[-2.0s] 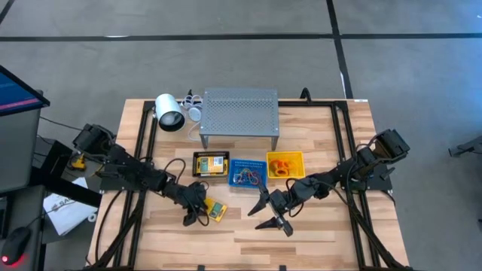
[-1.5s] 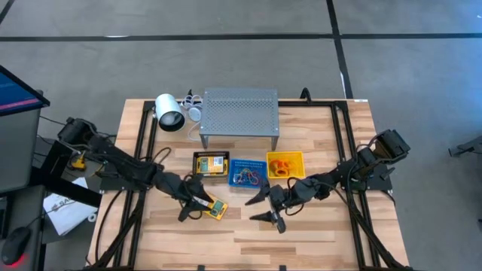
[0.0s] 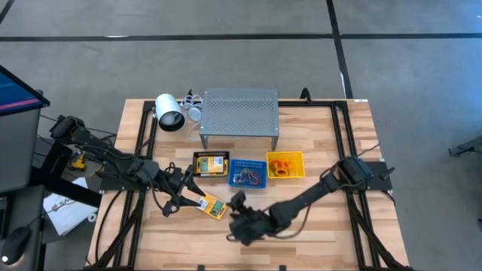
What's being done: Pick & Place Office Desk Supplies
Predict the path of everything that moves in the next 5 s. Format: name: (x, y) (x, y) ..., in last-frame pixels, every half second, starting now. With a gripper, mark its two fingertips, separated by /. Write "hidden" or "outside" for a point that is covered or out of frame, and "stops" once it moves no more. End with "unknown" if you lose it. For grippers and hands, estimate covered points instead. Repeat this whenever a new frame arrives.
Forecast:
robot's right gripper: (230, 211)/(227, 201) (226, 218)/(223, 211) (229, 226)/(224, 220) (230, 223)/(224, 218) (227, 221)/(221, 216) (224, 217)/(218, 212) (224, 215)/(218, 210) (224, 216)/(217, 212) (223, 214)/(216, 209) (220, 214)/(213, 210) (217, 213)/(214, 211)

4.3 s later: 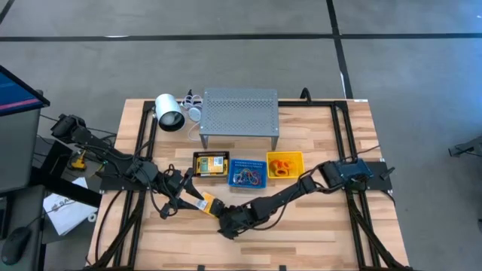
yellow crayon box: (212, 205) (209, 203) (209, 203) (208, 202) (208, 202) (212, 201) (215, 200) (218, 193) (219, 184) (218, 179) (215, 176)
robot's left gripper: (204, 200)/(199, 209) (204, 201)/(199, 209) (204, 201)/(199, 209) (204, 201)/(199, 210) (204, 201)/(199, 210) (204, 201)/(199, 209) (204, 201)/(199, 209) (204, 200)/(199, 209) (208, 182)/(207, 191) (210, 174)/(211, 183) (212, 171)/(214, 179)
robot's right gripper: (222, 215)/(216, 211) (217, 213)/(212, 209) (217, 213)/(215, 212) (217, 211)/(215, 209) (216, 210)/(216, 210) (217, 208)/(217, 208) (213, 202)/(213, 202) (215, 189)/(215, 189) (216, 178)/(216, 178) (214, 172)/(214, 172) (214, 170)/(214, 170)

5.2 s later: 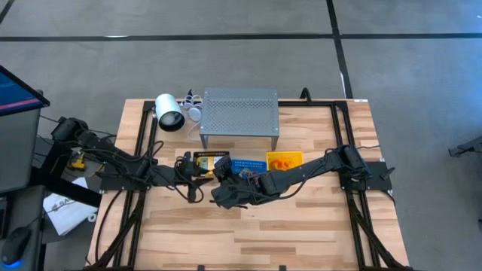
yellow crayon box: (214, 175) (213, 175) (213, 174) (211, 173) (208, 171) (206, 167) stops
robot's left gripper: (212, 172)/(213, 178) (213, 174)/(213, 176) (213, 174)/(213, 176) (212, 176)/(212, 177) (206, 171)/(206, 173) (204, 168)/(203, 170) (204, 162)/(204, 164) (207, 162)/(208, 164) (207, 165)/(208, 166) stops
robot's right gripper: (214, 170)/(214, 170) (214, 170)/(214, 170) (214, 175)/(213, 172) (223, 174)/(220, 163) (245, 178)/(245, 165) (279, 181)/(278, 169) (297, 184)/(295, 172) (303, 179)/(301, 167) stops

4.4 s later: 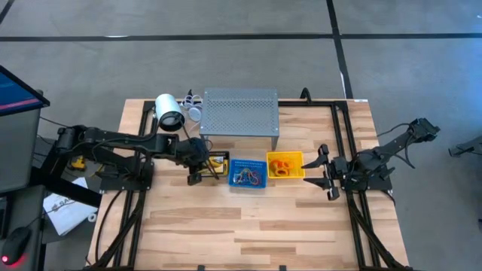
robot's left gripper: (206, 165)/(206, 167) (204, 166)/(205, 168) (208, 160)/(208, 166) (208, 164)/(208, 172) (203, 179)/(203, 180) (206, 186)/(206, 186) (206, 180)/(206, 180) (205, 167)/(205, 168) (207, 163)/(207, 163) (201, 152)/(202, 158) (199, 142)/(202, 152)

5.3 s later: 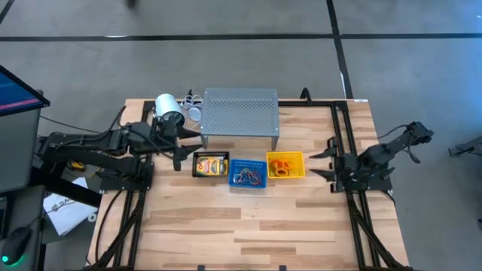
robot's left gripper: (202, 134)/(204, 144) (196, 143)/(198, 151) (196, 147)/(198, 153) (197, 148)/(199, 154) (199, 149)/(201, 155) (201, 156)/(202, 163) (198, 164)/(199, 172) (197, 158)/(199, 165) (196, 151)/(196, 151) (197, 154)/(197, 154) (198, 148)/(198, 148)
robot's right gripper: (309, 170)/(308, 159) (319, 158)/(319, 147) (307, 166)/(308, 156) (297, 176)/(298, 166) (295, 176)/(295, 166) (295, 185)/(295, 175) (288, 177)/(289, 168) (284, 172)/(286, 163) (282, 172)/(284, 163) (282, 177)/(283, 168) (282, 177)/(283, 168)

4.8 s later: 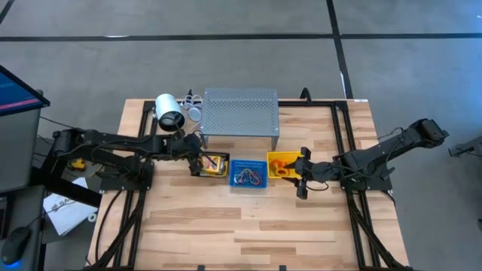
yellow crayon box: (209, 164) (210, 167) (211, 170) (212, 176) (213, 181) (214, 186) stops
black plastic basket: (211, 165) (211, 167) (212, 170) (213, 175) (214, 180) (215, 184) stops
robot's left gripper: (199, 150)/(199, 150) (198, 149)/(198, 149) (196, 158)/(196, 158) (192, 159)/(192, 159) (193, 168)/(193, 168) (196, 192)/(196, 192) (199, 196)/(199, 196) (197, 195)/(196, 198) (201, 198)/(195, 208) (204, 202)/(199, 211) (206, 197)/(202, 206)
robot's right gripper: (282, 177)/(283, 168) (282, 177)/(283, 168) (282, 177)/(283, 168) (281, 177)/(283, 167) (281, 177)/(283, 167) (281, 177)/(283, 167) (280, 180)/(281, 170) (277, 176)/(279, 166) (271, 178)/(273, 169) (267, 183)/(268, 174) (267, 185)/(269, 176)

